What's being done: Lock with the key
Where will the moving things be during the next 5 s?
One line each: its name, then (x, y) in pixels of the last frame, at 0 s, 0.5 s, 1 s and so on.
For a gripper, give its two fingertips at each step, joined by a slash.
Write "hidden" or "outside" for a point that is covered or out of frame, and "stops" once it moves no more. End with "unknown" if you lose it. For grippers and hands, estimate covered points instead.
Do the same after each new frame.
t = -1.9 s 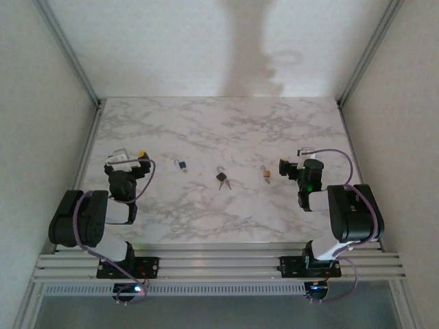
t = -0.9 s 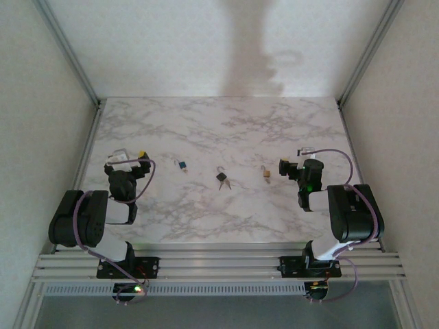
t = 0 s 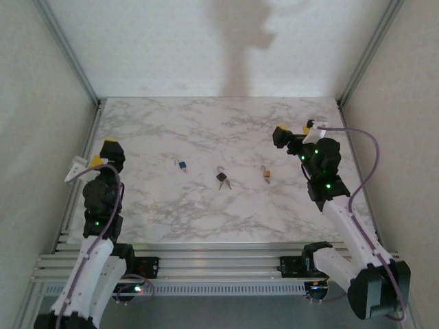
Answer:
robot's left gripper: (97, 155)/(107, 139) (120, 171)/(132, 153) (121, 154)/(137, 136) (123, 155)/(142, 139) stops
robot's right gripper: (279, 126)/(303, 128) (268, 146)/(289, 150) (261, 155)/(286, 158) (257, 162)/(279, 163) (261, 170)/(279, 171) (261, 175)/(276, 175) (262, 177)/(275, 178) (262, 176)/(272, 176) stops

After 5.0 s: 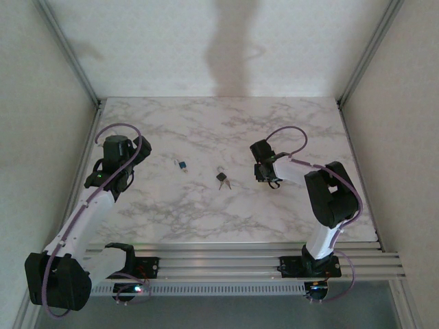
brass padlock with key: hidden hidden hidden hidden hidden hidden (257, 181) (255, 181) (254, 181) (247, 181) (240, 182)
robot's left gripper: (121, 157)/(141, 142) (121, 159)/(141, 144) (122, 160)/(143, 146) (130, 161)/(150, 147) (150, 172)/(168, 157) (151, 174)/(168, 159) (151, 175)/(168, 160) (151, 175)/(169, 160) (151, 176)/(168, 161) (157, 177)/(174, 162) (182, 183)/(200, 170)
robot's right gripper: (264, 175)/(270, 175) (264, 175)/(268, 175) (258, 176)/(262, 177) (254, 179)/(258, 179) (252, 179)/(256, 179) (252, 181)/(257, 180) (250, 179)/(259, 178) (250, 179)/(257, 178) (251, 179)/(256, 178) (247, 181)/(251, 181) (239, 181)/(244, 181)

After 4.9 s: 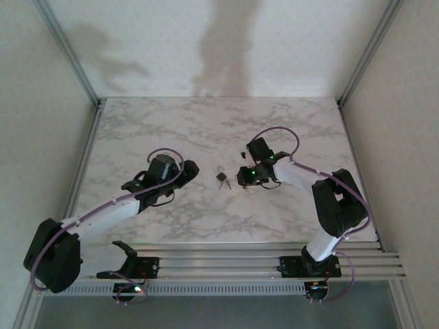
brass padlock with key: (241, 182) (236, 182) (234, 183) (233, 183) (232, 184) (232, 185) (231, 185) (231, 185) (231, 186) (227, 182) (222, 181)
robot's left gripper: (177, 182)/(194, 168) (198, 181)/(215, 168) (210, 182)/(223, 171) (219, 182)/(229, 174) (222, 181)/(229, 175) (224, 180)/(228, 176) (225, 179)/(227, 177) (226, 179)/(227, 177) (226, 178)/(226, 178) (221, 175)/(221, 175) (217, 171)/(217, 171)
robot's right gripper: (240, 181)/(245, 181) (236, 182)/(240, 182) (233, 183)/(237, 183) (233, 184)/(236, 183) (232, 184)/(235, 184) (231, 185)/(235, 185) (230, 186)/(234, 186) (230, 186)/(233, 186) (230, 186)/(233, 186) (225, 185)/(231, 184) (224, 184)/(231, 184)

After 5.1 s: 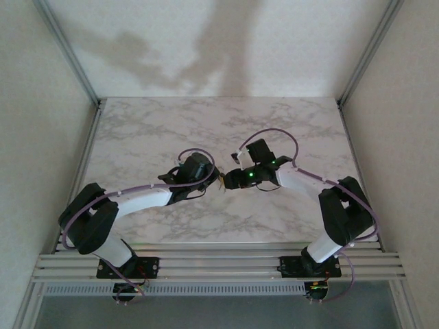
brass padlock with key: (221, 181) (215, 186) (215, 188) (215, 186) (215, 187) (214, 188) (212, 189) stops
robot's left gripper: (216, 171)/(216, 171) (210, 175)/(210, 175) (209, 177)/(209, 177) (210, 176)/(210, 176) (210, 176)/(210, 176) stops
robot's right gripper: (224, 185)/(232, 184) (221, 186)/(229, 184) (214, 190)/(221, 188) (214, 188)/(219, 186) (214, 188)/(219, 186) (214, 189)/(217, 187) (213, 189)/(215, 188) (211, 189)/(214, 188) stops

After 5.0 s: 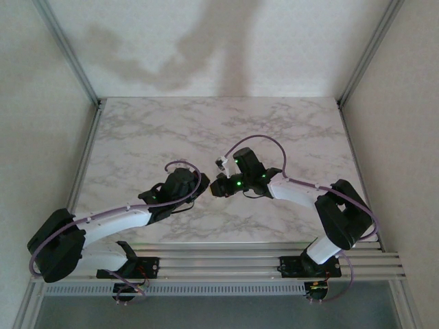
brass padlock with key: (211, 190) (210, 190) (209, 190) (206, 191) (203, 193) (200, 195) (204, 192) (207, 188) (205, 191) (205, 193) (205, 194)
robot's left gripper: (207, 178)/(207, 178) (207, 178)/(207, 178) (205, 177)/(205, 177) (197, 178)/(197, 178) (193, 182)/(193, 182) (190, 185)/(190, 185) (188, 186)/(188, 186) (180, 183)/(180, 183) (187, 184)/(190, 182) (193, 185)/(197, 183) (193, 185)/(198, 184)
robot's right gripper: (210, 190)/(213, 189) (210, 190)/(212, 189) (209, 189)/(210, 188) (203, 191)/(203, 191) (200, 195)/(201, 194) (199, 196)/(199, 196) (199, 195)/(199, 195) (205, 186)/(205, 186) (204, 189)/(205, 189) (203, 192)/(203, 193) (203, 194)/(203, 195)

